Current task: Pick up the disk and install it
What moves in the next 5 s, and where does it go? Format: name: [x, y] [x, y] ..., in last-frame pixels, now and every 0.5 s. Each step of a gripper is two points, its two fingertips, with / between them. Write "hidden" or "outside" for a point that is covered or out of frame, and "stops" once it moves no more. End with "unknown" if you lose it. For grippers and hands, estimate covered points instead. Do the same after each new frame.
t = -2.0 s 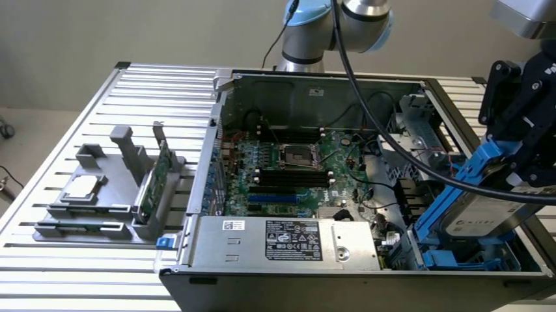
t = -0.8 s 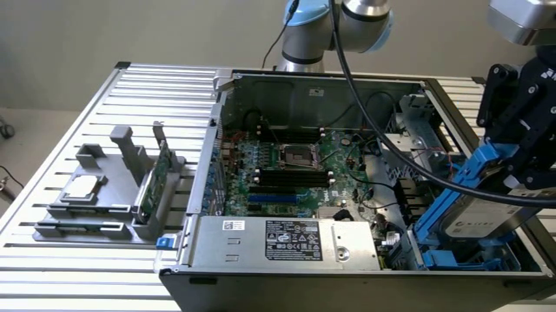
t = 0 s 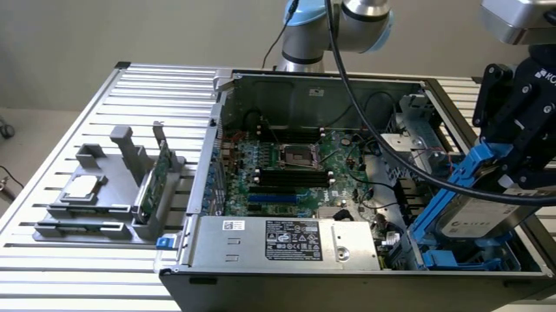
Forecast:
hard disk in blue caddy: [492, 198] [491, 199] [490, 200] [490, 201] [489, 202] [487, 204] [485, 205] [483, 207] [482, 209] stops
gripper: [472, 181]/[483, 199] [472, 181]/[483, 199] [472, 182]/[483, 199] [470, 184]/[481, 201] [469, 185]/[479, 203] [467, 187]/[477, 204] [464, 189]/[474, 206] [462, 191]/[472, 208] stops

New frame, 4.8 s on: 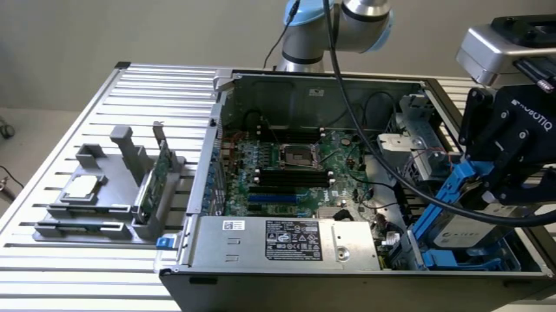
hard disk in blue caddy: [481, 211] [481, 212] [480, 213] [479, 215] [478, 216] [478, 216] [477, 216] [477, 216] [476, 216] [474, 218] [472, 221]
gripper: [460, 194]/[469, 211] [460, 195]/[470, 212] [458, 198]/[468, 215] [457, 199]/[467, 216] [456, 199]/[466, 216] [456, 199]/[465, 216] [456, 199]/[465, 216] [455, 198]/[464, 215] [454, 199]/[463, 216] [453, 200]/[462, 217] [451, 203]/[460, 220]

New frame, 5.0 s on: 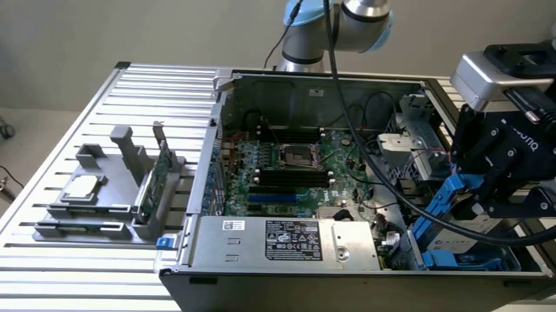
hard disk in blue caddy: [472, 221] [470, 224] [468, 227] [466, 231] [464, 235] [460, 241] [446, 259] stops
gripper: [451, 203]/[460, 220] [448, 206]/[457, 223] [447, 210]/[455, 226] [445, 213]/[454, 230] [443, 217]/[452, 234] [441, 220]/[449, 237] [438, 219]/[449, 242] stops

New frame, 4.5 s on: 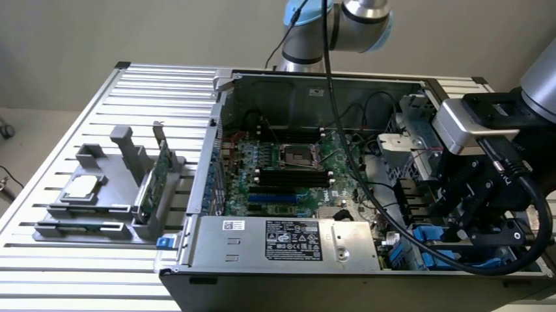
gripper: [437, 219]/[448, 241] [437, 219]/[448, 241] [437, 219]/[448, 242] [438, 219]/[447, 241] [438, 218]/[446, 241] [439, 218]/[445, 240] [440, 222]/[443, 237] [441, 224]/[442, 233] stops

